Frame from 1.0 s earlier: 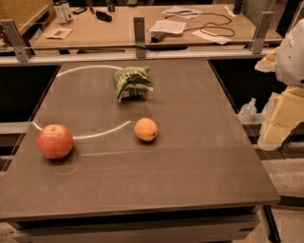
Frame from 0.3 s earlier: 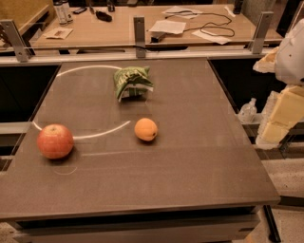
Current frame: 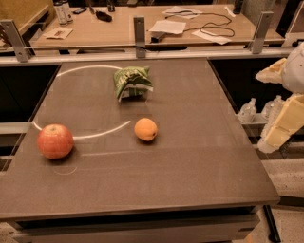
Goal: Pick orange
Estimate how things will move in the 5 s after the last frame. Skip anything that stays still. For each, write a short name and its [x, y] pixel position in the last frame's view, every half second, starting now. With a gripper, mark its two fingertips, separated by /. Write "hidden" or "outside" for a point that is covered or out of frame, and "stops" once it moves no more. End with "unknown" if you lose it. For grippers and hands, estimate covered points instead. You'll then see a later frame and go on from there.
robot gripper: [257, 76]/[265, 148] [252, 87]/[262, 158] [241, 87]/[256, 167] [230, 87]/[241, 168] [218, 92]/[225, 168] [204, 96]/[207, 165] [185, 98]/[187, 159] [170, 98]/[172, 157] [160, 98]/[161, 156] [157, 101]/[159, 156] [154, 103]/[157, 156]

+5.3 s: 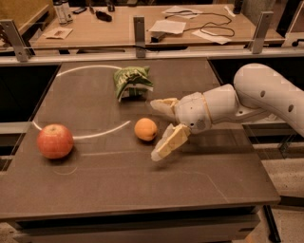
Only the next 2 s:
orange: [146, 130] [146, 131] [146, 132] [147, 130] [152, 118]
robot gripper: [152, 104]/[155, 157] [147, 111]/[150, 152] [143, 119]/[145, 147] [141, 119]/[142, 141] [145, 108]/[145, 129]

